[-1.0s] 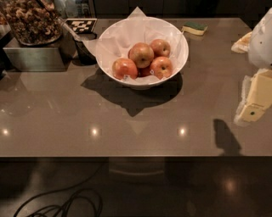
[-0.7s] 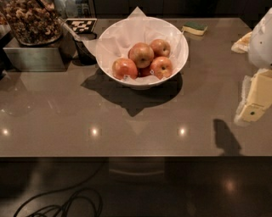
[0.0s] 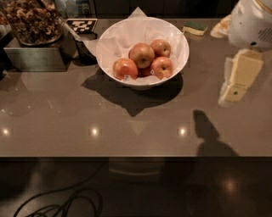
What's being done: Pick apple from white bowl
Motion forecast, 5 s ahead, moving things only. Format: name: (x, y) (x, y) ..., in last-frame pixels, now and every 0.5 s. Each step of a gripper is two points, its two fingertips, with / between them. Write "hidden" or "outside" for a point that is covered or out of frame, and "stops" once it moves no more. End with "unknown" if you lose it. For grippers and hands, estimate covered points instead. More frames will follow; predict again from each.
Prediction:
robot gripper: (224, 103)/(214, 33) (214, 91)/(201, 23) (203, 80)/(188, 12) (192, 67)/(177, 6) (181, 55)/(169, 9) (163, 45)/(154, 0) (149, 40)/(139, 0) (145, 48)/(134, 5) (142, 57)/(135, 19) (146, 62)/(142, 37) (151, 64)/(149, 46)

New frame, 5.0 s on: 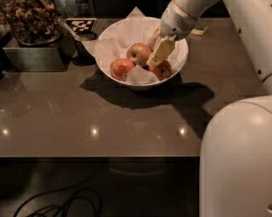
red-yellow apple with sticker: (139, 55) (132, 56) (130, 53) (130, 53) (130, 53) (130, 53) (130, 53) (130, 53) stops
red apple: (122, 70) (115, 70) (116, 70) (116, 70) (116, 70) (116, 70) (116, 70) (115, 70) (115, 70) (113, 68) (112, 69)
red apple: (160, 70) (149, 73) (142, 76) (142, 76) (142, 76) (142, 76) (142, 76) (141, 76) (141, 76) (138, 77) (136, 77)
robot gripper: (151, 64)/(149, 46) (154, 71)/(149, 51) (154, 69)/(147, 36) (153, 66)/(147, 30) (148, 62)/(142, 25) (140, 62)/(131, 24) (135, 64)/(125, 27) (133, 67)/(123, 33) (131, 69)/(125, 40) (129, 66)/(123, 48) (128, 64)/(123, 47)

